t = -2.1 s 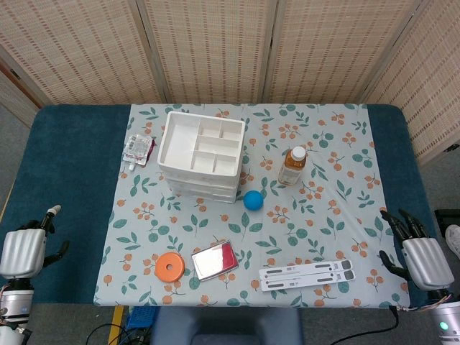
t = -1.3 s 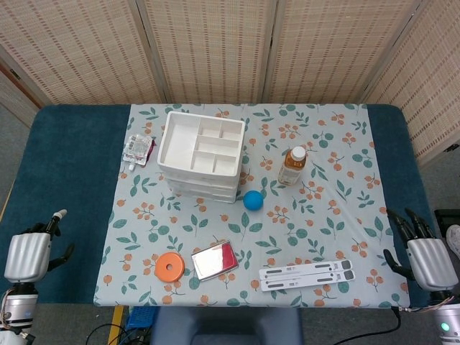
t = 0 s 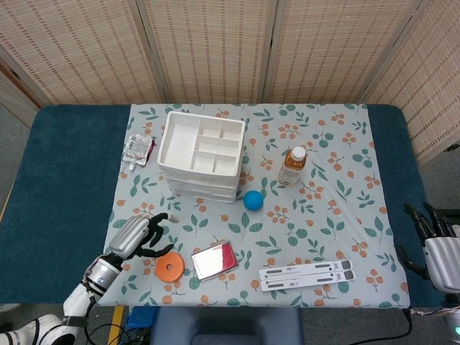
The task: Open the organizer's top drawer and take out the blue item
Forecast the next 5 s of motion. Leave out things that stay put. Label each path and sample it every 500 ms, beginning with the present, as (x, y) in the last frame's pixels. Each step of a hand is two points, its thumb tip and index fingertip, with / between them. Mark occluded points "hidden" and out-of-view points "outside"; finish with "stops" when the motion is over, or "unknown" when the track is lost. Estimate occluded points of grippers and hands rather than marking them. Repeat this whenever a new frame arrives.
clear plastic top drawer: (201, 161) (201, 161) (201, 161) (201, 161) (201, 161) (201, 161) (201, 161) (201, 162) (201, 166) (201, 170) (201, 173)
left robot hand: (172, 245)/(177, 220) (206, 242)/(208, 206) (215, 225)/(213, 196) (211, 211)/(207, 186) (207, 204)/(204, 181) (206, 199)/(205, 179) (204, 195)/(206, 179) (203, 193)/(206, 180) (202, 196)/(205, 185) (200, 201)/(204, 191) (199, 214)/(194, 196)

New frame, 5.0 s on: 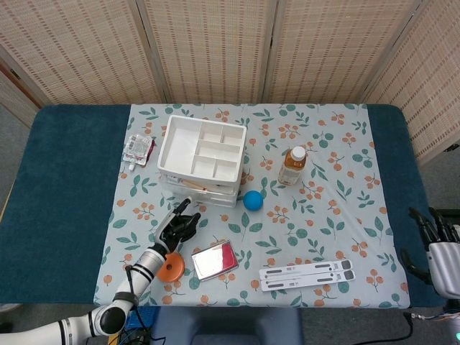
clear plastic top drawer: (201, 173) (201, 173) (201, 173) (201, 173) (201, 173) (200, 174) (199, 181) (197, 196) (195, 201) stops
blue-backed mahjong tile: (173, 175) (173, 175) (173, 175) (173, 175) (173, 175) (173, 176) (171, 182) (168, 196) (167, 200) stops
small wooden stick: (193, 185) (193, 185) (193, 185) (193, 185) (193, 185) (193, 186) (192, 194) (189, 209) (188, 214) stops
small black cap: hidden hidden hidden hidden hidden hidden hidden (216, 204) (217, 214) (218, 218) (218, 218)
left robot hand: (199, 214)/(194, 196) (183, 233)/(183, 206) (161, 223)/(161, 189) (163, 217)/(164, 180) (169, 215)/(172, 178) (173, 215)/(177, 182) (173, 217)/(174, 190) (168, 229)/(168, 203) (167, 233)/(167, 207) (163, 225)/(167, 198) (156, 216)/(163, 193)
right robot hand: (402, 251)/(410, 209) (401, 250)/(409, 208) (404, 249)/(411, 207) (407, 250)/(416, 208) (410, 251)/(420, 209) (411, 251)/(420, 210) (410, 250)/(420, 209) (409, 250)/(419, 209) (413, 251)/(423, 210) (418, 248)/(430, 206) (418, 246)/(428, 204)

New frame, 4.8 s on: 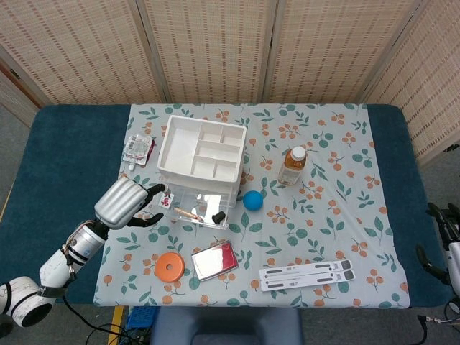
blue-backed mahjong tile: (166, 201) (166, 201) (167, 201) (166, 202) (166, 202) (166, 202) (167, 200) (171, 196) stops
left robot hand: (162, 215)/(167, 191) (147, 218)/(155, 195) (140, 225)/(155, 200) (141, 228)/(159, 203) (143, 230)/(161, 207) (145, 231)/(163, 210) (147, 230)/(165, 209) (150, 229)/(169, 206) (145, 229)/(166, 202) (141, 227)/(162, 201) (144, 227)/(166, 202)
right robot hand: (418, 246)/(429, 204) (417, 247)/(427, 205) (417, 248)/(428, 206) (419, 249)/(431, 207) (420, 249)/(432, 208) (422, 250)/(434, 208) (424, 250)/(436, 209) (425, 251)/(437, 210) stops

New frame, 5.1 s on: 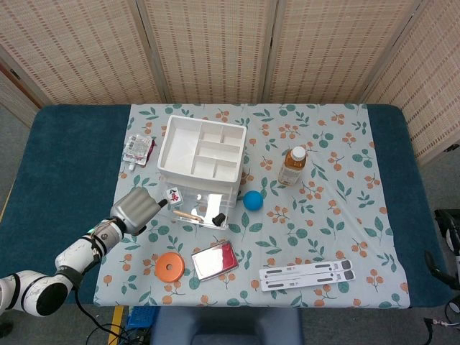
left robot hand: (145, 227)/(167, 203) (148, 230)/(170, 206) (147, 221)/(166, 198) (163, 212)/(179, 192) (176, 209)/(193, 191) stops
right robot hand: (427, 252)/(440, 211) (428, 252)/(441, 211) (430, 251)/(444, 210) (433, 249)/(449, 208) (435, 249)/(451, 208) (436, 250)/(452, 208) stops

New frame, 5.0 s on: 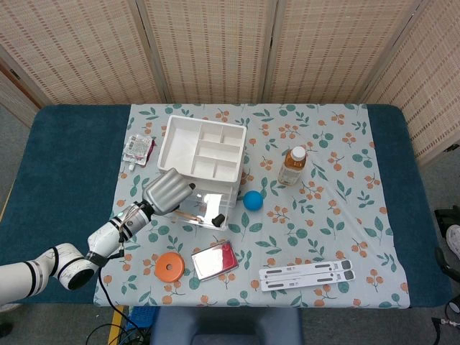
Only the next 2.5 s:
blue-backed mahjong tile: hidden (153, 198) (124, 209) (128, 227) (145, 230) (146, 224)
left robot hand: (178, 206)/(193, 188) (158, 206)/(168, 187) (126, 217)/(131, 196) (130, 234)/(134, 212) (140, 240)/(147, 215) (109, 231)/(109, 199)
right robot hand: (438, 249)/(455, 207) (434, 246)/(449, 204) (429, 245)/(443, 203) (431, 247)/(445, 204) (432, 247)/(447, 204) (423, 248)/(434, 207)

